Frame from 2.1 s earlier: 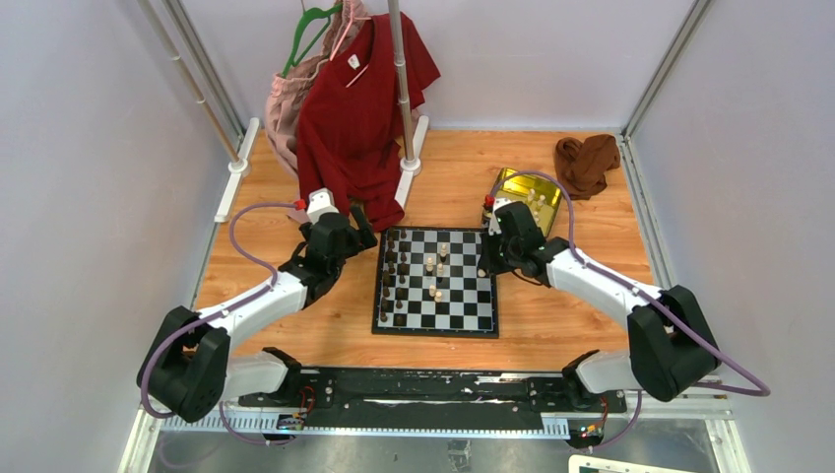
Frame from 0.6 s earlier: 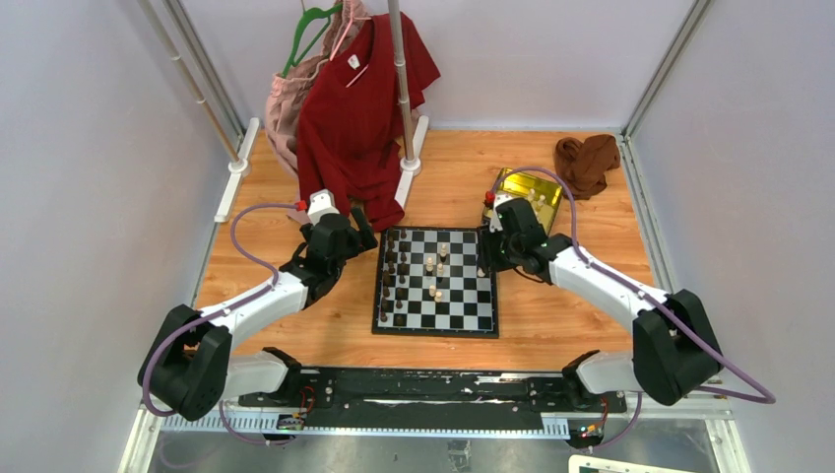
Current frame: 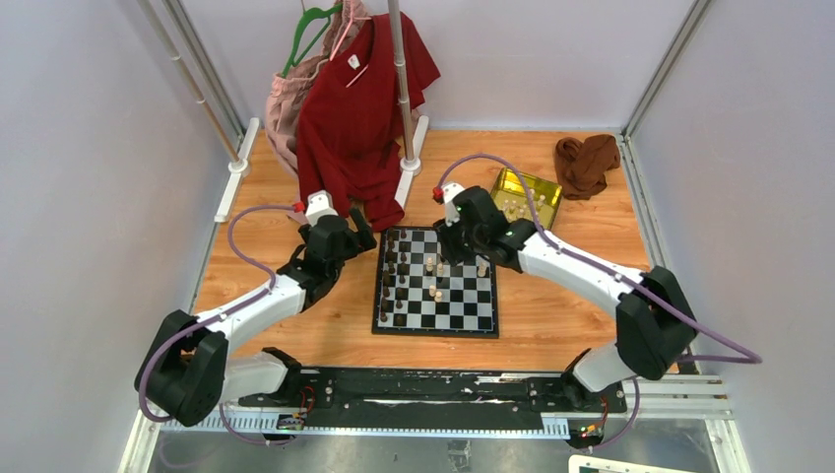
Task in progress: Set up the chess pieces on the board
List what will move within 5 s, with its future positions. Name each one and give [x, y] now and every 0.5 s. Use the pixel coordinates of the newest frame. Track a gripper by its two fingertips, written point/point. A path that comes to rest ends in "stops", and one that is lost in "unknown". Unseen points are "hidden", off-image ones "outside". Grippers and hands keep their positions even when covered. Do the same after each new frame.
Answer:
robot's right gripper: [443, 254]/[453, 247] [426, 259]/[435, 251] [427, 262]/[431, 259] [427, 259]/[428, 257] [437, 246]/[438, 245] [475, 269]/[477, 267] [485, 281]/[487, 280] [484, 284]/[486, 283] [483, 278]/[485, 277] [483, 277]/[485, 276] [478, 277]/[490, 272]

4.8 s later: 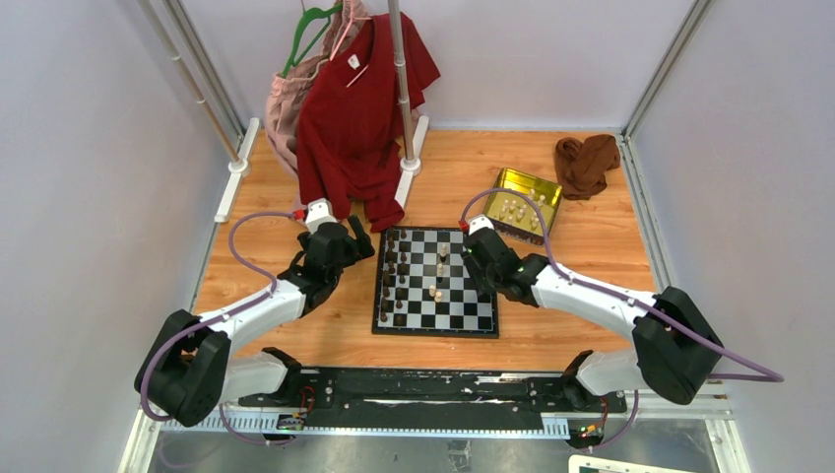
robot's right gripper: [478, 280]/[490, 274] [477, 271]/[490, 266] [455, 254]/[466, 248] [438, 250]/[448, 244] [442, 247]/[446, 245] [445, 240]/[445, 240] [470, 241]/[470, 241] [480, 251]/[480, 251] [484, 252]/[484, 252] stops

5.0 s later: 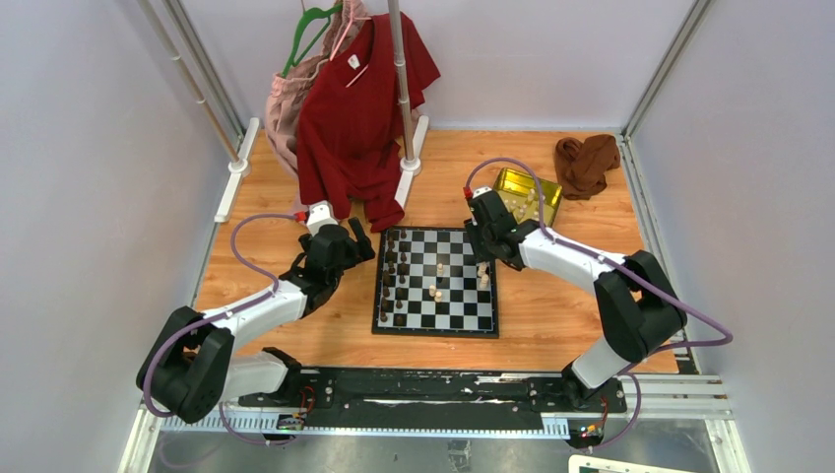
robot's right gripper: [478, 252]/[487, 249] [469, 239]/[479, 235] [442, 245]/[451, 240] [434, 262]/[442, 256] [433, 266]/[441, 260] [437, 266]/[437, 266] [440, 260]/[440, 260] [467, 272]/[467, 272] [486, 292]/[486, 292] stops

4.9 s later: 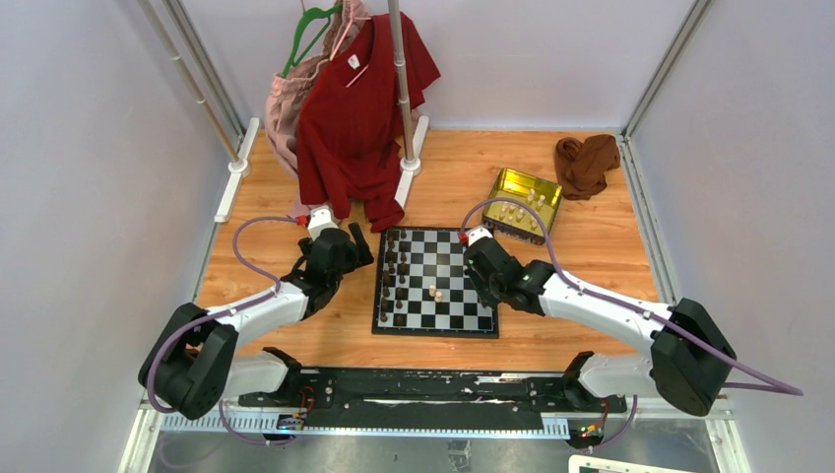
robot's right gripper: [483, 292]/[483, 292] [483, 291]/[483, 291] [481, 291]/[485, 289] [481, 292]/[489, 287] [453, 303]/[460, 296] [440, 303]/[446, 294] [435, 301]/[440, 292] [436, 294]/[437, 293] [440, 288]/[441, 287] [472, 304]/[473, 303] [484, 314]/[485, 313]

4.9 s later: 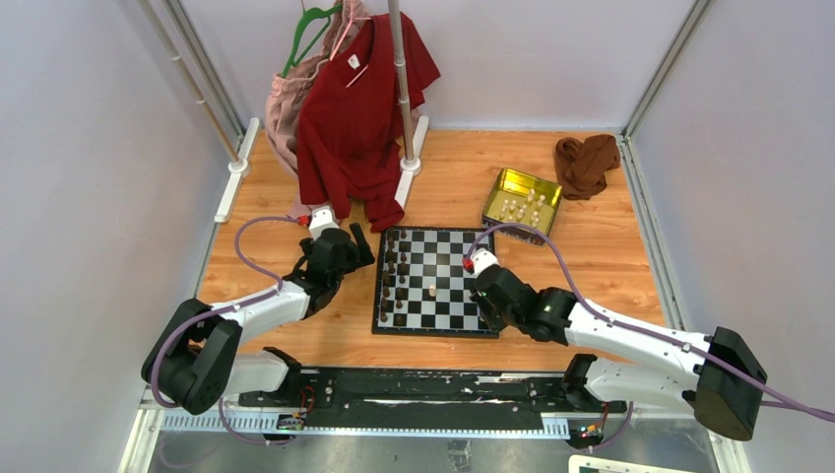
robot's right gripper: [484, 313]/[485, 312] [489, 320]/[490, 319] [485, 323]/[494, 317] [470, 300]/[480, 292] [447, 302]/[452, 293] [432, 292]/[437, 284] [428, 285]/[429, 284] [429, 285]/[429, 285] [442, 274]/[442, 274] [479, 286]/[479, 286] [488, 294]/[488, 294]

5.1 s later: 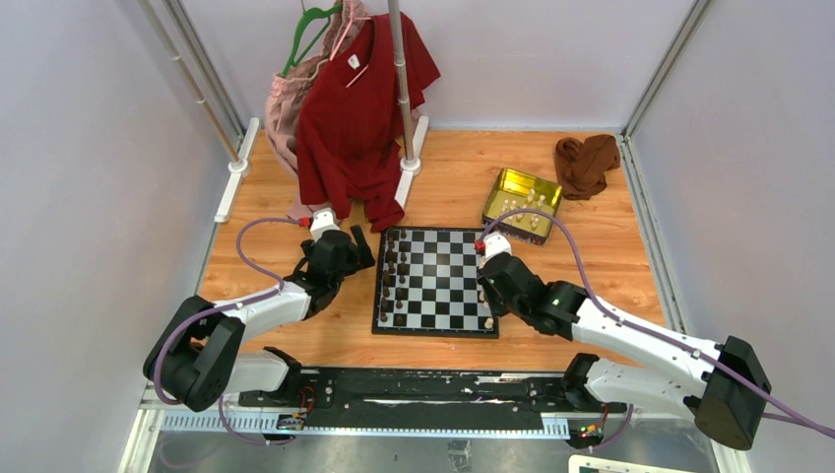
robot's left gripper: [336, 257]/[368, 247] [336, 257]/[368, 247] [336, 258]/[368, 248] [336, 258]/[368, 248] [338, 249]/[370, 238] [351, 217]/[383, 205] stops
robot's right gripper: [488, 295]/[488, 295] [488, 300]/[488, 300] [485, 300]/[485, 300] [482, 304]/[491, 300] [477, 258]/[490, 253] [518, 182]/[529, 181] [529, 185]/[536, 185] [529, 183]/[536, 182] [527, 188]/[533, 188] [531, 190]/[531, 190] [532, 181]/[532, 181]

